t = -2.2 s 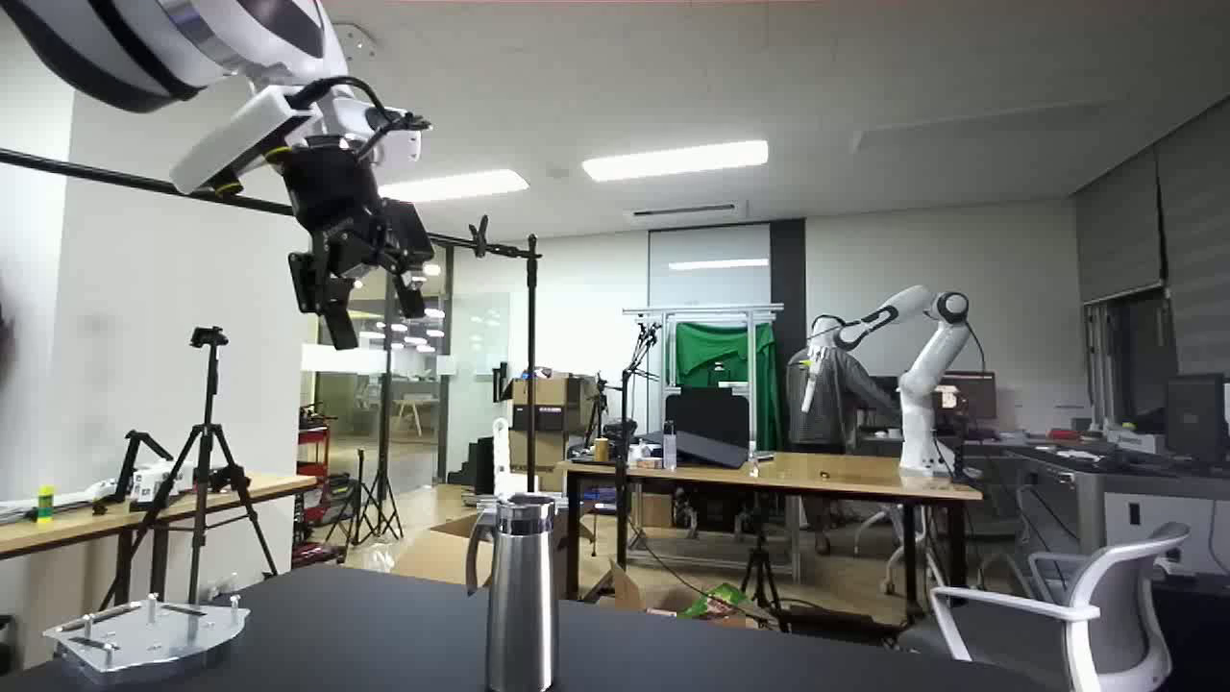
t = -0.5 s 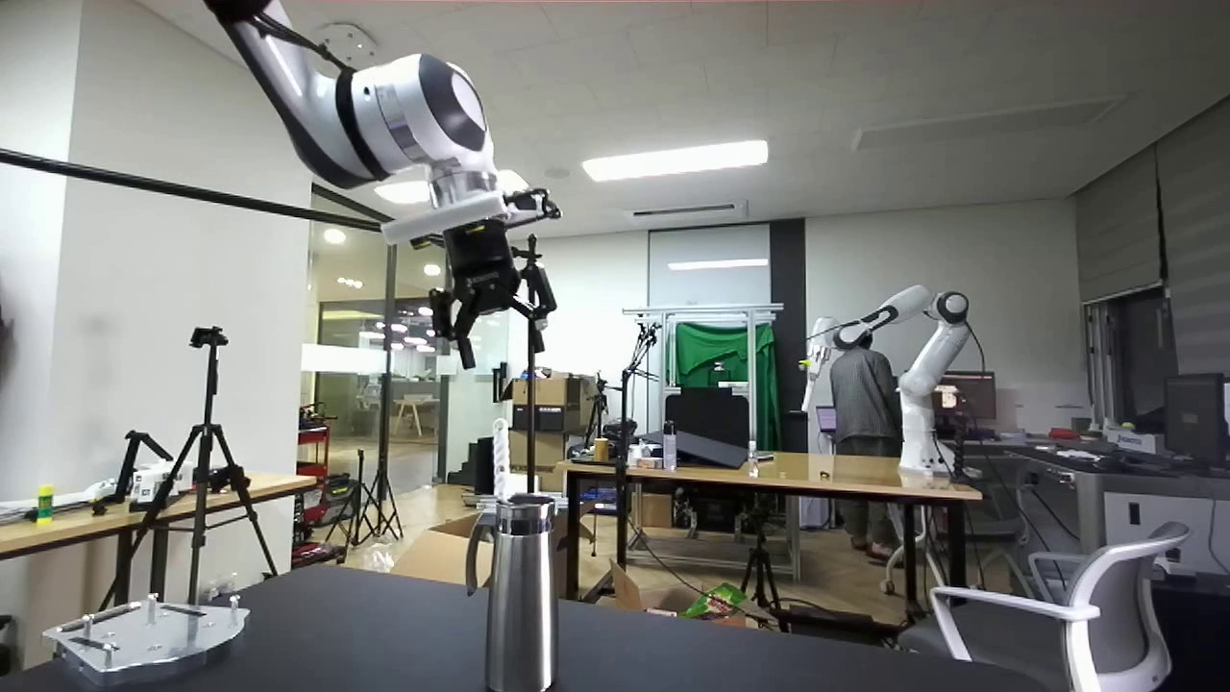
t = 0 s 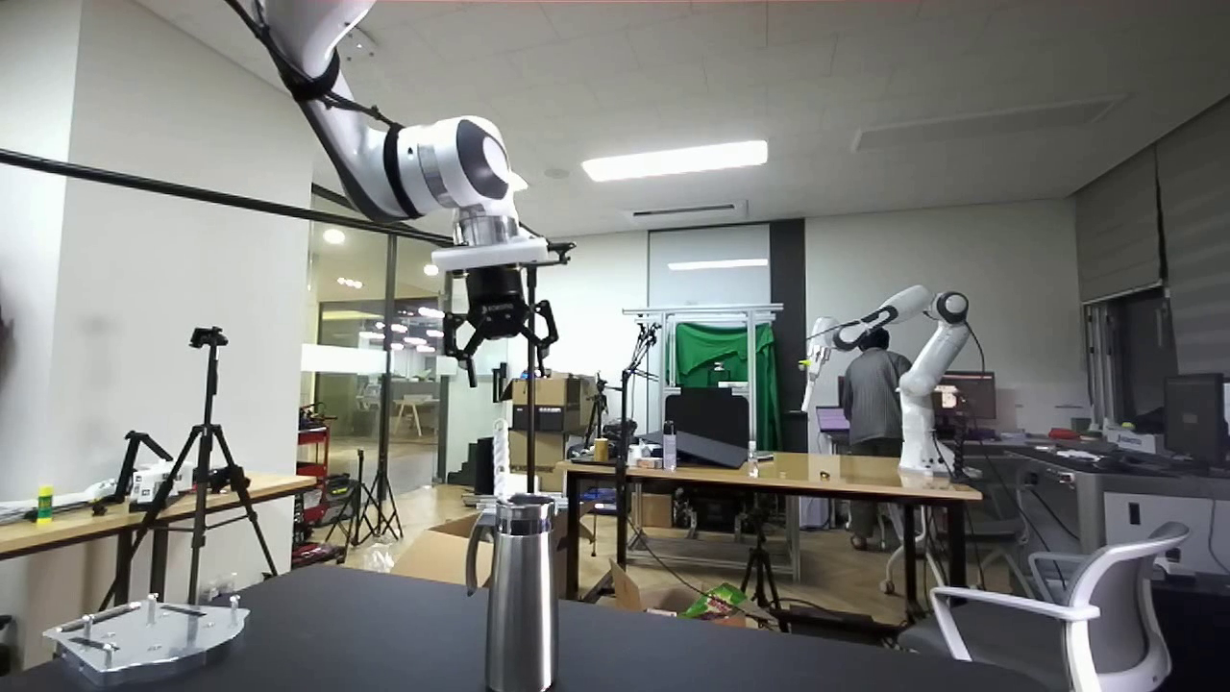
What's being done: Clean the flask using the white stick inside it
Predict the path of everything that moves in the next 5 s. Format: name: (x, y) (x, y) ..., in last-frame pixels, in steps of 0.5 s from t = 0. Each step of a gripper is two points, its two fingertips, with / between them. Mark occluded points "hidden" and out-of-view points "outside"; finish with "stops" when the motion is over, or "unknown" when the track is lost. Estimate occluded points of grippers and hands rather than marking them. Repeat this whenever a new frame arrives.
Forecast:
gripper: (541, 377)/(479, 386) (532, 394)/(476, 405) (535, 408)/(491, 418) (521, 416)/(486, 424) (521, 419)/(489, 427) (507, 427)/(494, 428) (507, 430)/(509, 428) (506, 432)/(509, 429) (506, 434)/(524, 430) (501, 450)/(522, 446) (500, 466)/(513, 463)

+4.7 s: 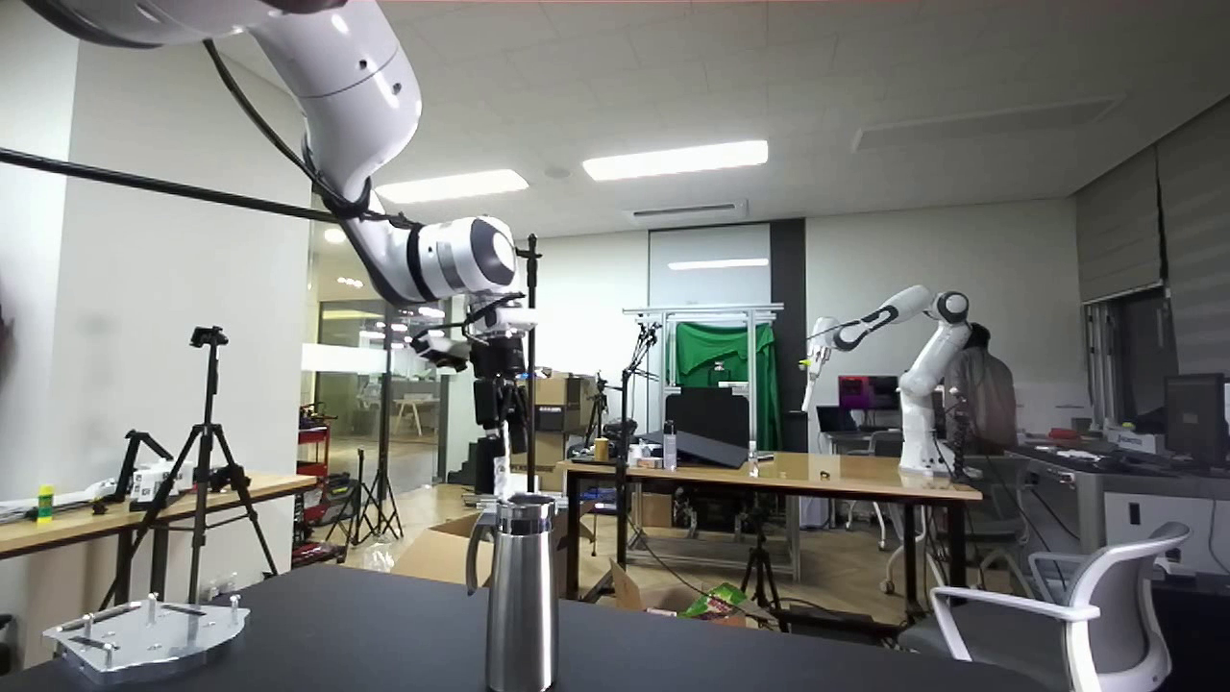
white cleaning stick: (505, 511) (509, 517) (508, 513) (507, 502) (508, 494) (516, 505) (523, 516) (527, 521) (531, 524) (534, 527) (527, 534)
gripper: (500, 457)/(519, 453) (501, 468)/(510, 466) (508, 451)/(510, 450) (498, 420)/(499, 418) (524, 421)/(524, 418) (552, 471)/(552, 468) (528, 461)/(528, 458) (516, 398)/(515, 398) (532, 376)/(531, 376) (541, 454)/(539, 454) (527, 467)/(525, 467)

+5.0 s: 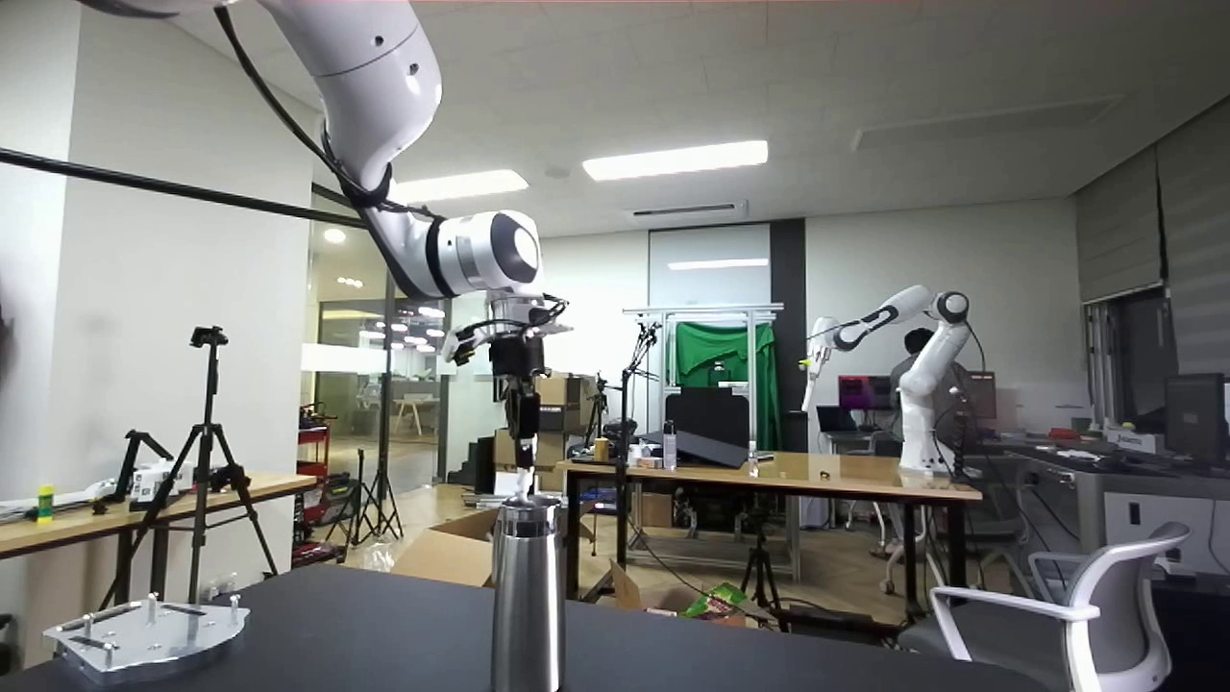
white cleaning stick: (527, 534) (523, 498) (523, 467) (524, 476) (525, 485) (526, 493) (521, 471) (527, 487) (532, 504) (531, 534) (532, 519)
gripper: (527, 467)/(525, 467) (509, 412)/(506, 413) (509, 383)/(506, 384) (533, 438)/(530, 437) (525, 467)/(522, 466) (514, 409)/(511, 409) (502, 386)/(498, 386) (527, 401)/(523, 400) (534, 425)/(529, 424) (533, 462)/(528, 461) (541, 449)/(536, 449)

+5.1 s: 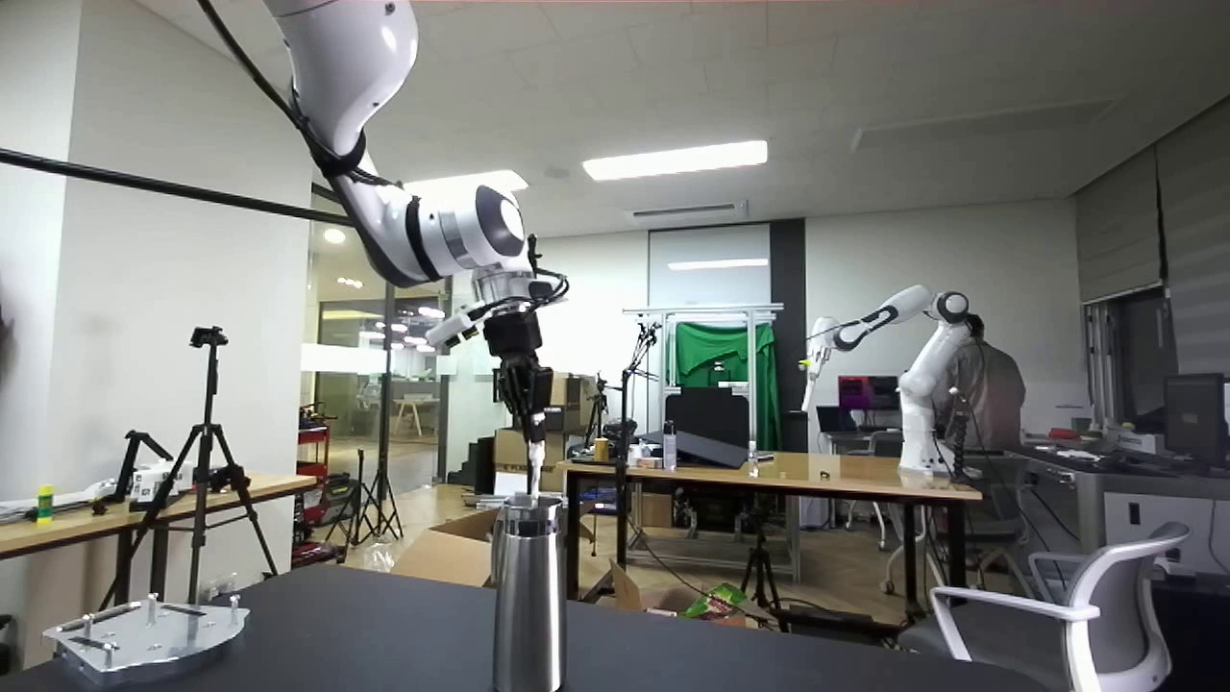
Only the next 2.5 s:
white cleaning stick: (532, 517) (531, 470) (534, 471) (538, 497) (544, 526) (543, 532)
gripper: (540, 442)/(535, 443) (519, 380)/(514, 381) (518, 350)/(513, 351) (546, 411)/(542, 411) (554, 459)/(550, 458) (554, 463)/(545, 461)

